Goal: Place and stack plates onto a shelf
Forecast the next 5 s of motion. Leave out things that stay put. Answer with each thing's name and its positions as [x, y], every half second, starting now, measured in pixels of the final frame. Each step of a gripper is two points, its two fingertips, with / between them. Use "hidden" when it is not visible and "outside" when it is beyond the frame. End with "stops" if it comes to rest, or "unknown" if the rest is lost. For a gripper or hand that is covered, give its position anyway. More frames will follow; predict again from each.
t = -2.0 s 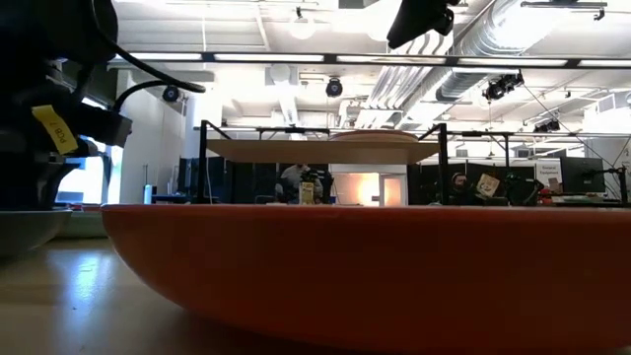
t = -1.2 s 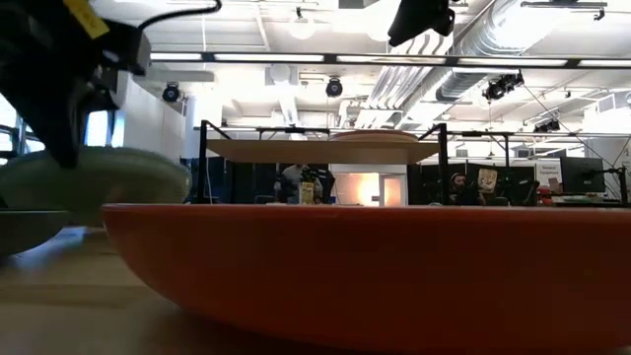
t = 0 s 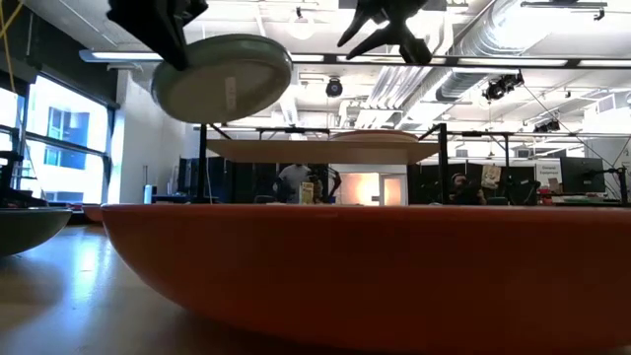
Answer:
pale green plate: [223, 79] [251, 63] [263, 59] [263, 63] [261, 69] [265, 74] [265, 73] [268, 70] [271, 66] [274, 62] [276, 58]
robot's left gripper: [188, 69]/[188, 69] [220, 62]/[220, 62] [234, 61]/[234, 61] [234, 63]/[234, 63] [236, 71]/[236, 71] [238, 76]/[238, 76] [242, 74]/[242, 74] [244, 73]/[244, 73] [259, 63]/[259, 63] [262, 60]/[262, 60] [265, 57]/[265, 58]
robot's right gripper: [340, 48]/[346, 57] [329, 45]/[334, 53] [328, 42]/[332, 50] [324, 45]/[328, 53] [314, 46]/[318, 54] [322, 61]/[327, 68] [322, 58]/[327, 65] [320, 54]/[325, 61] [320, 54]/[325, 61] [325, 62]/[325, 62] [327, 65]/[327, 65]

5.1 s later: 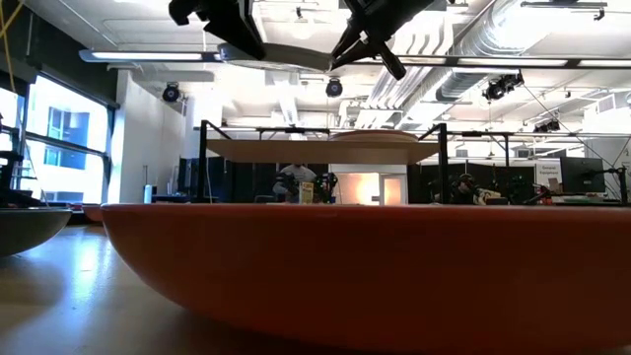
pale green plate: [276, 57] [279, 58] [282, 65] [314, 83] [346, 101] [362, 113] [367, 120] [372, 125] stops
robot's left gripper: [265, 57]/[264, 58] [266, 57]/[263, 59] [267, 57]/[262, 60] [266, 57]/[261, 61] [264, 59]/[261, 63] [259, 71]/[261, 74] [256, 80]/[260, 81] stops
robot's right gripper: [327, 65]/[327, 65] [328, 66]/[328, 66] [332, 70]/[332, 70] [347, 81]/[347, 81] [385, 94]/[385, 94] [406, 106]/[406, 106] [406, 112]/[406, 112] [404, 118]/[404, 118] stops

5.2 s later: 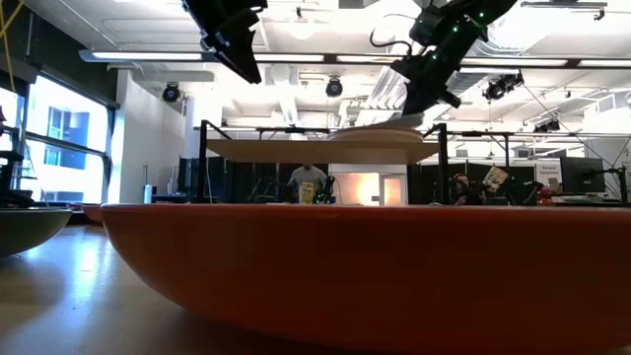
dark orange plate: [394, 276] [394, 276] [394, 276] [394, 276] [394, 276] [394, 276] [394, 276] [394, 276] [394, 276] [398, 276] [460, 278]
robot's left gripper: [254, 82]/[259, 83] [254, 82]/[259, 83] [254, 82]/[259, 83] [254, 82]/[259, 82] [254, 82]/[259, 82] [259, 79]/[264, 79] [268, 77]/[272, 70] [263, 66]/[266, 55] [248, 70]/[251, 60] stops
robot's right gripper: [403, 121]/[403, 121] [402, 120]/[402, 120] [394, 126]/[403, 130] [403, 89]/[412, 98] [407, 71]/[416, 82] [413, 45]/[425, 62] [428, 80]/[439, 96] [472, 128]/[477, 143] [493, 201]/[495, 207] [497, 243]/[502, 241] [530, 243]/[530, 243]

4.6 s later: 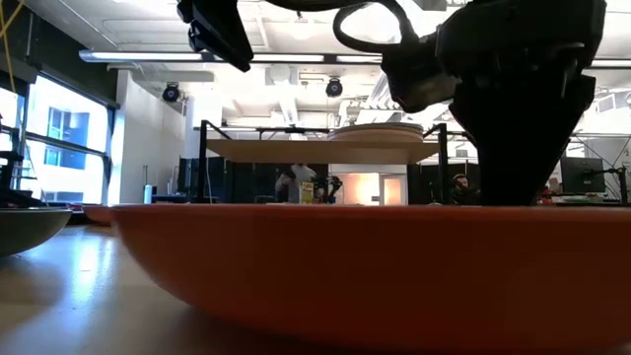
dark orange plate: [399, 276] [475, 278] [498, 215] [495, 180] [457, 103] [399, 94] [380, 96] [373, 106] [375, 112] stops
robot's left gripper: [248, 70]/[251, 60] [248, 70]/[251, 60] [248, 70]/[251, 61] [248, 70]/[250, 61] [250, 73]/[253, 68] [250, 84]/[255, 80] [248, 91]/[254, 89] [246, 96]/[253, 93] stops
robot's right gripper: [499, 243]/[503, 242] [533, 231]/[533, 231] [484, 135]/[484, 135] [484, 125]/[484, 125] [465, 79]/[465, 79] [434, 81]/[434, 81] [415, 90]/[415, 90] [408, 99]/[408, 99] [412, 109]/[412, 109] stops

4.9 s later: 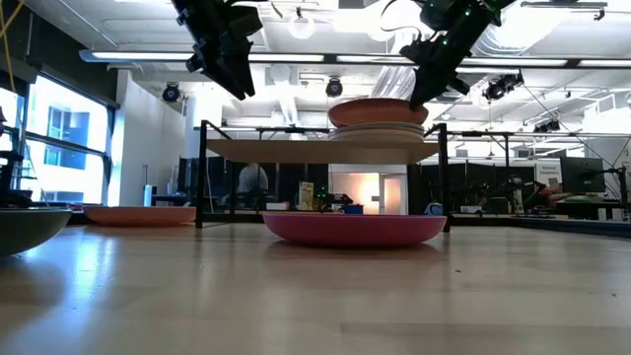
robot's left gripper: [245, 99]/[253, 96] [245, 99]/[253, 96] [245, 99]/[253, 96] [245, 99]/[253, 96] [245, 99]/[253, 96] [245, 99]/[253, 96] [250, 96]/[258, 92] [214, 112]/[217, 110] [155, 127]/[154, 127] [118, 176]/[115, 180] [118, 178]/[119, 181]
robot's right gripper: [411, 108]/[411, 108] [409, 113]/[409, 113] [409, 119]/[409, 119] [405, 116]/[406, 117] [398, 111]/[405, 115] [403, 90]/[409, 94] [407, 86]/[413, 91] [409, 89]/[416, 93] [409, 89]/[416, 94] [413, 92]/[419, 96] [415, 94]/[422, 98]

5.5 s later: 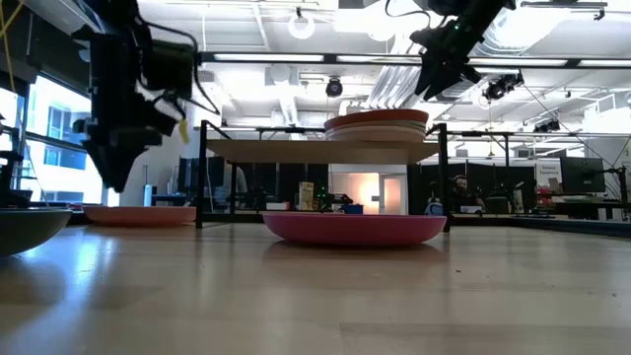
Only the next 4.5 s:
salmon pink plate: [140, 216] [140, 216] [140, 216] [139, 212] [137, 204] [137, 178] [172, 129] [206, 80] [243, 70] [282, 86]
robot's left gripper: [112, 187]/[120, 191] [115, 195]/[121, 200] [115, 213]/[122, 220] [118, 221]/[121, 225] [124, 213]/[125, 213] [155, 172]/[155, 172] [163, 134]/[163, 134] [203, 72]/[203, 72] [247, 63]/[247, 63] [264, 86]/[264, 86]

